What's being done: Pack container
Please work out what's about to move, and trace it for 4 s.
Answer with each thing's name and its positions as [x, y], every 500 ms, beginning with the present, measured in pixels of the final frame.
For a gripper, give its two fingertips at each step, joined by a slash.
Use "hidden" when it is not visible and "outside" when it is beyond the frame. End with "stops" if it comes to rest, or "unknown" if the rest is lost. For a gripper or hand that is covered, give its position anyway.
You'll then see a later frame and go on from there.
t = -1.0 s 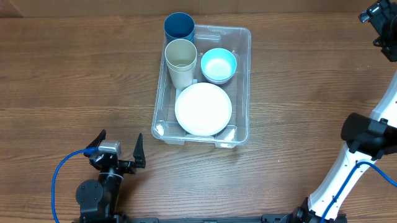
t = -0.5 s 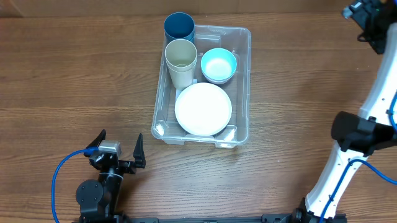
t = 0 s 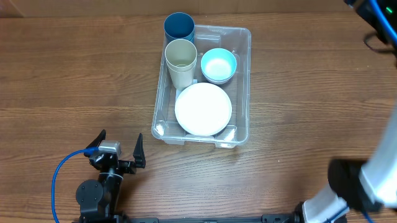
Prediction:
robot's right gripper: outside [361, 54]/[391, 79] [317, 104]/[349, 112] [288, 122]/[322, 122] [282, 126]/[314, 125] stops

